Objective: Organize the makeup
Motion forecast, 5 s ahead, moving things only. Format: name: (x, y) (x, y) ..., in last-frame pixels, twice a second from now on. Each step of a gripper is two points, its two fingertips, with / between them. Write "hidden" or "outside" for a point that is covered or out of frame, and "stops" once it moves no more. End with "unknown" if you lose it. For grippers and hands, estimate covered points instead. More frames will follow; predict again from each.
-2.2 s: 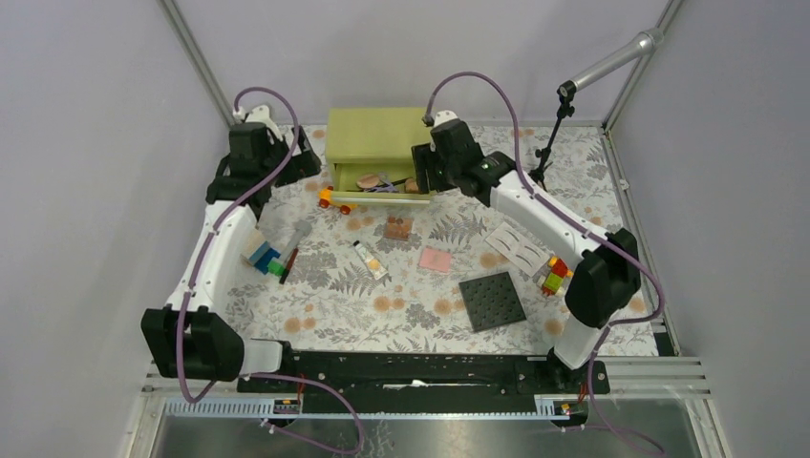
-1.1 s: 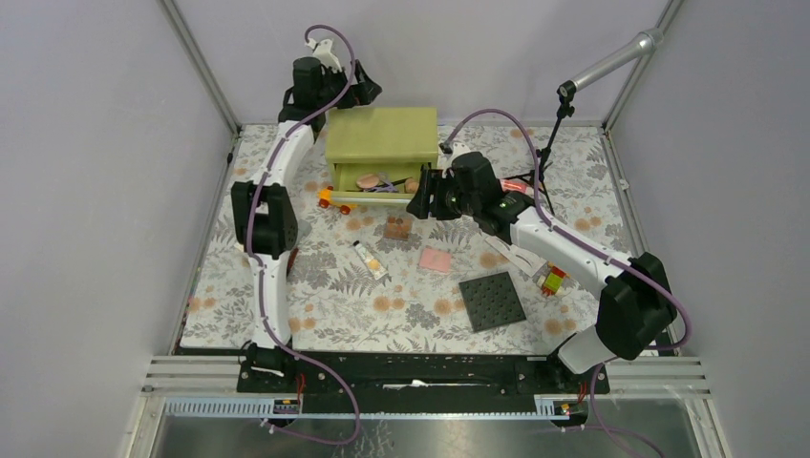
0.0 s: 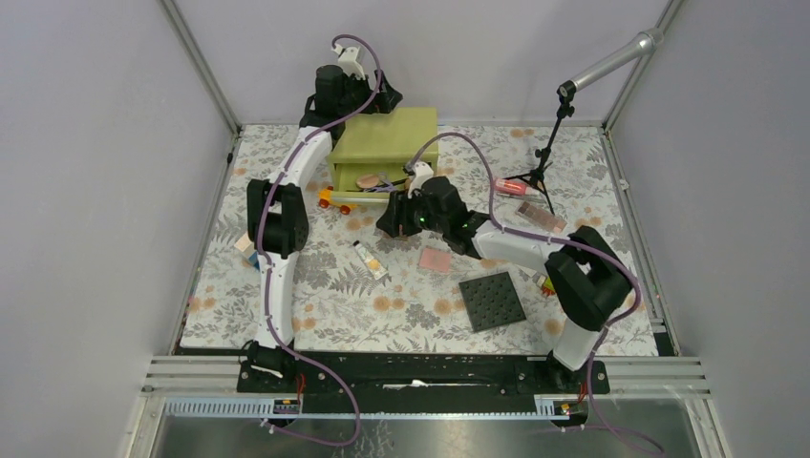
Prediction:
green drawer with makeup tools: (381, 186) (383, 181) (385, 161) stops
robot's left gripper: (376, 94)/(401, 95) (376, 95)/(402, 97) (377, 95)/(403, 99) (377, 96)/(403, 102) (373, 97)/(400, 98) (336, 112)/(363, 97) (309, 156)/(343, 147) (310, 168)/(345, 162) stops
robot's right gripper: (377, 224)/(392, 219) (371, 209)/(389, 201) (366, 180)/(386, 171) (369, 178)/(390, 169) (382, 203)/(400, 186) (393, 196)/(401, 177) (392, 192)/(394, 177) (390, 188)/(391, 176) stops

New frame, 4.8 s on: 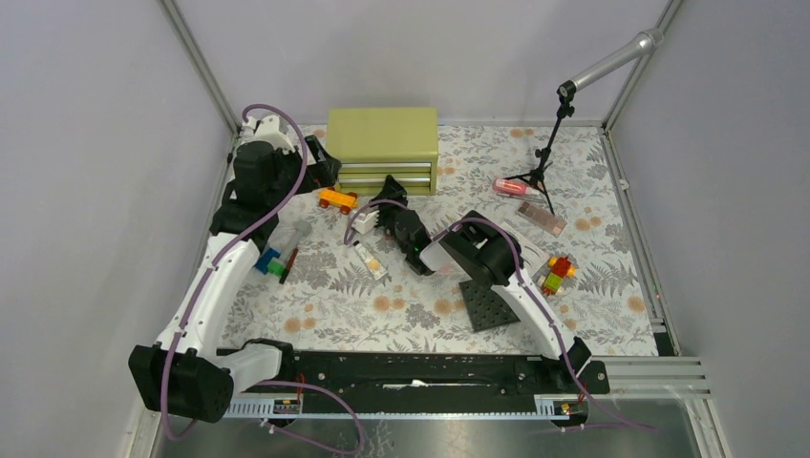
green drawer with black lining: (386, 176) (386, 176) (386, 176) (386, 180) (386, 187) (387, 195) stops
orange toy car: (337, 200) (337, 200) (337, 200) (337, 200) (335, 208) (334, 216) (333, 221) (333, 221) (333, 221) hidden (333, 221)
robot's left gripper: (305, 169)/(339, 162) (304, 169)/(338, 162) (304, 169)/(338, 162) (303, 169)/(338, 162) (303, 169)/(337, 162) (304, 169)/(338, 162) (304, 169)/(338, 162) (303, 170)/(337, 162) (303, 172)/(337, 165) (358, 237)/(380, 235) (365, 240)/(374, 238)
robot's right gripper: (386, 185)/(387, 175) (387, 181)/(388, 175) (388, 179)/(388, 175) (387, 186)/(387, 182) (387, 197)/(387, 194) (389, 213)/(389, 210) (386, 225)/(387, 217) (378, 224)/(384, 208) (397, 209)/(422, 195) (422, 233)/(442, 233) (431, 201)/(449, 205)

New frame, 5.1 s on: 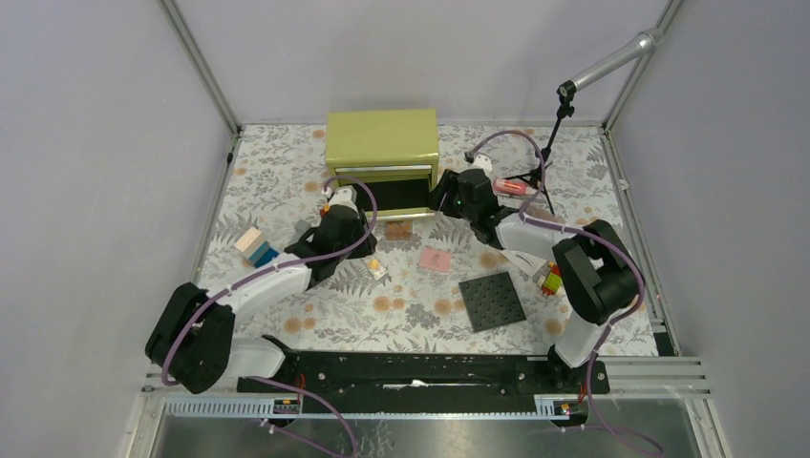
small brown eyeshadow palette: (397, 229) (397, 229) (397, 229) (397, 229) (397, 229) (398, 229) (401, 230) (402, 238) (404, 254) (404, 262) (404, 263)
robot's left gripper: (367, 241)/(375, 240) (364, 239)/(369, 238) (363, 239)/(367, 238) (371, 234)/(386, 233) (377, 239)/(391, 238) (380, 238)/(394, 238) (387, 233)/(401, 232) (387, 239)/(399, 239) (390, 270)/(402, 270) (379, 269)/(395, 269) (359, 226)/(393, 223)
robot's right gripper: (429, 196)/(445, 200) (425, 198)/(434, 201) (420, 199)/(432, 202) (447, 208)/(460, 212) (431, 232)/(442, 234) (417, 230)/(428, 233) (408, 230)/(415, 232) (408, 237)/(412, 238) (416, 264)/(421, 265) (415, 263)/(427, 264) (398, 249)/(425, 248)

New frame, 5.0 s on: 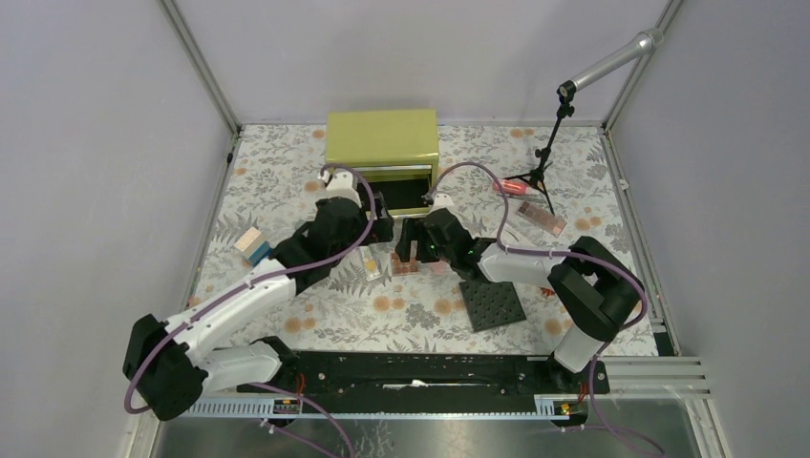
small brown eyeshadow palette: (404, 263) (404, 263) (404, 263) (404, 262) (404, 256) (395, 212) (399, 190) (403, 194) hidden hidden hidden
robot's left gripper: (356, 222)/(392, 220) (323, 177)/(367, 174) (301, 175)/(344, 173) (304, 195)/(343, 193) (298, 196)/(337, 193) (292, 197)/(332, 192) stops
robot's right gripper: (397, 249)/(423, 247) (388, 260)/(418, 255) (391, 265)/(420, 260) (391, 264)/(417, 259) (394, 259)/(419, 252) (382, 213)/(410, 209) (389, 192)/(415, 189) (393, 190)/(419, 187) (394, 193)/(420, 189) (398, 203)/(423, 199) (397, 205)/(424, 201)

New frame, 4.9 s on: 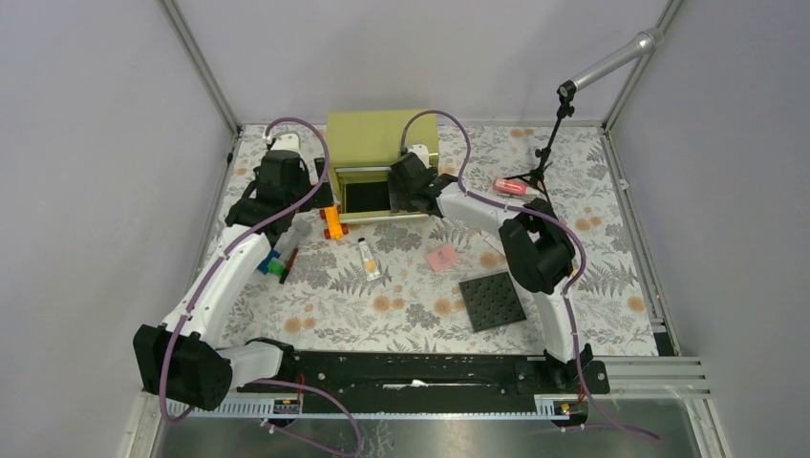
robot's right gripper: (398, 205)/(424, 201) (397, 203)/(426, 199) (425, 202)/(459, 197) (436, 245)/(466, 233) (427, 251)/(457, 239) (426, 243)/(458, 242) (434, 227)/(463, 244) (433, 243)/(460, 262) (438, 250)/(458, 263) (442, 246)/(459, 254) (446, 242)/(465, 243)

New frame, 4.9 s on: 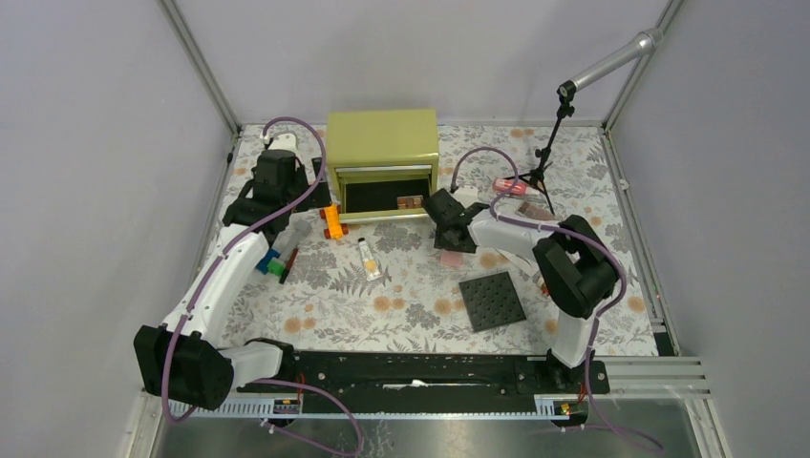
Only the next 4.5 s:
pink square compact: (452, 256) (438, 224) (408, 207) (400, 196) stops
robot's right gripper: (446, 244)/(464, 246) (425, 216)/(443, 209) (397, 205)/(407, 189) (386, 199)/(386, 179) (401, 207)/(397, 189) (404, 205)/(401, 187) (402, 199)/(399, 174) (407, 198)/(420, 171) (476, 181)/(508, 175) (551, 209)/(569, 231)

